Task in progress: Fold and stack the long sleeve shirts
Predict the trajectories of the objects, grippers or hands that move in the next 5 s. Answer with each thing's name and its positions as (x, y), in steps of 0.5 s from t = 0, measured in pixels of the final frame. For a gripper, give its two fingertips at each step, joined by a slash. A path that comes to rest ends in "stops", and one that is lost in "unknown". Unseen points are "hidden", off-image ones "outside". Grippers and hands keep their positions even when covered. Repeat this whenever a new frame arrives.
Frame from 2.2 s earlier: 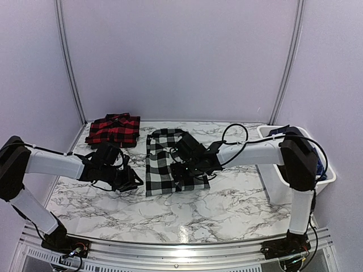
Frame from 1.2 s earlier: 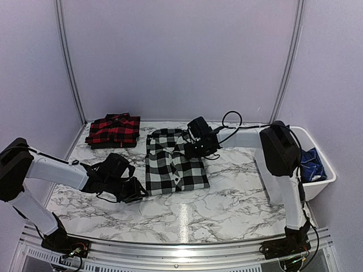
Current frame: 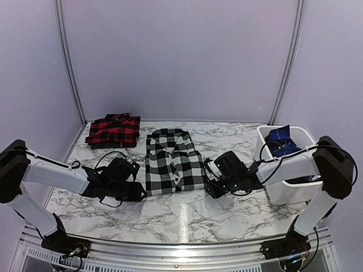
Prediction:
black and white plaid shirt: (175, 163) (175, 163) (174, 164) (172, 165) (170, 174) (170, 162) (172, 164) (172, 182) (171, 180) (171, 175) (171, 175)
robot's left gripper: (141, 195)/(146, 195) (146, 196)/(151, 196) (147, 194)/(151, 195) (148, 194)/(148, 194) (139, 199)/(139, 199) (143, 155)/(143, 155) (151, 158)/(151, 158) (143, 179)/(143, 179) (140, 164)/(140, 164) (141, 161)/(141, 161) (129, 154)/(136, 151)
robot's right gripper: (206, 190)/(213, 186) (205, 189)/(211, 186) (205, 187)/(207, 186) (205, 188)/(205, 188) (202, 201)/(202, 201) (194, 152)/(194, 152) (193, 155)/(193, 155) (202, 178)/(202, 178) (198, 161)/(198, 161) (196, 155)/(196, 155) (192, 149)/(201, 148)

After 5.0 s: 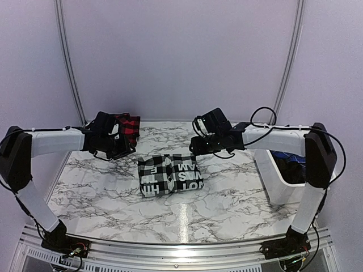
robot's left gripper: (129, 154)/(135, 151) (150, 172)/(152, 172) (148, 177)/(150, 177) (150, 169)/(152, 169) (146, 169)/(147, 168) (131, 183)/(134, 181) (132, 187)/(140, 182) (137, 185)/(146, 180) (136, 187)/(143, 184) (138, 177)/(146, 173) (142, 180)/(149, 177)
robot's right gripper: (190, 149)/(199, 148) (175, 175)/(185, 172) (176, 167)/(187, 164) (190, 182)/(196, 181) (184, 181)/(193, 179) (161, 164)/(174, 161) (164, 166)/(179, 162) (160, 157)/(177, 152) (161, 176)/(178, 169) (167, 178)/(185, 172) (181, 175)/(198, 170)

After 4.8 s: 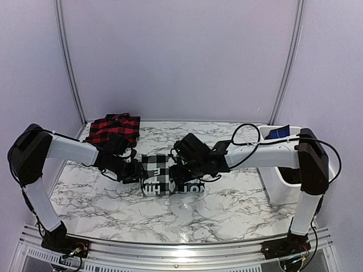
black and white plaid shirt: (172, 175) (172, 175) (170, 175) (161, 176) (154, 177) stops
robot's left gripper: (139, 181)/(148, 177) (145, 181)/(148, 179) (146, 179)/(146, 179) (133, 182)/(133, 182) (128, 181)/(128, 181) (124, 177)/(126, 176) (120, 180)/(128, 176) (127, 180)/(128, 180) stops
robot's right gripper: (173, 176)/(191, 170) (189, 173)/(205, 170) (197, 180)/(209, 178) (189, 188)/(199, 187) (170, 173)/(177, 171) (168, 184)/(174, 183) (167, 185)/(173, 183) (171, 184)/(181, 182) (174, 176)/(186, 178) (171, 177)/(178, 180) (175, 179)/(175, 179)

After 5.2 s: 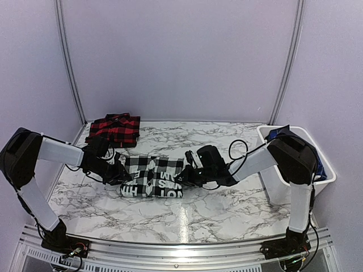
black and white plaid shirt: (153, 177) (159, 175) (165, 170) (175, 158) (187, 158) (181, 169) (180, 171) (181, 170) (180, 171) (165, 181) (165, 181)
robot's left gripper: (127, 182)/(131, 179) (124, 178)/(129, 175) (132, 175)/(136, 173) (163, 175)/(164, 175) (194, 169)/(197, 167) (153, 180)/(158, 176) (141, 167)/(148, 162) (156, 175)/(163, 172) (157, 183)/(158, 183) (139, 194)/(141, 193) (130, 175)/(136, 173)
robot's right gripper: (176, 179)/(176, 179) (184, 171)/(184, 171) (185, 164)/(185, 164) (182, 142)/(182, 142) (173, 141)/(173, 141) (158, 156)/(162, 156) (168, 148)/(180, 149) (205, 169)/(215, 170) (203, 176)/(205, 176) (190, 195)/(194, 194) (193, 171)/(202, 171)

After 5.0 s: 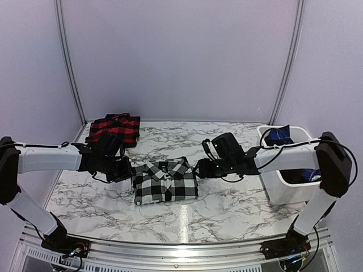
black and white plaid shirt: (165, 181) (165, 181) (165, 181) (165, 181) (165, 181) (165, 181) (165, 181) (163, 180) (158, 180) (155, 181) (155, 182)
robot's left gripper: (130, 177)/(136, 174) (133, 178)/(138, 177) (135, 177)/(141, 175) (132, 171)/(137, 169) (136, 174)/(141, 172) (135, 175)/(140, 173) (139, 175)/(139, 175) (136, 166)/(136, 166) (128, 178)/(128, 178) (123, 174)/(123, 174) (120, 181)/(120, 181)
robot's right gripper: (193, 172)/(202, 172) (189, 170)/(196, 170) (188, 168)/(193, 168) (187, 168)/(192, 168) (187, 169)/(192, 168) (187, 168)/(192, 168) (188, 167)/(188, 167) (185, 161)/(185, 161) (178, 166)/(182, 165) (166, 154)/(176, 151) (149, 188)/(165, 178)

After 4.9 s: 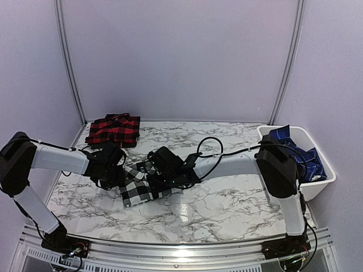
black and white plaid shirt: (150, 183) (168, 180) (199, 176) (214, 176) stops
red and black plaid shirt: (114, 129) (114, 129) (114, 129) (114, 129) (114, 129) (114, 129) (117, 134) (122, 146) (133, 158) (140, 165) (140, 165)
dark folded shirt: (115, 135) (115, 135) (115, 135) (115, 135) (115, 135) (115, 135) (117, 141) (122, 152) (133, 165) (141, 173) (141, 173)
robot's left gripper: (120, 181)/(120, 181) (122, 180)/(127, 178) (128, 152)/(135, 149) (130, 149)/(136, 146) (130, 149)/(136, 148) (131, 147)/(136, 145) (130, 149)/(130, 149) (133, 176)/(133, 176) (155, 188)/(155, 188) (167, 195)/(172, 194) (188, 173)/(199, 171)
robot's right gripper: (150, 185)/(166, 176) (154, 188)/(172, 180) (204, 181)/(223, 178) (211, 167)/(231, 165) (207, 153)/(228, 151) (209, 157)/(229, 155) (208, 161)/(228, 159) (208, 167)/(228, 165) (210, 173)/(230, 170) (213, 173)/(232, 171) (227, 167)/(245, 167)

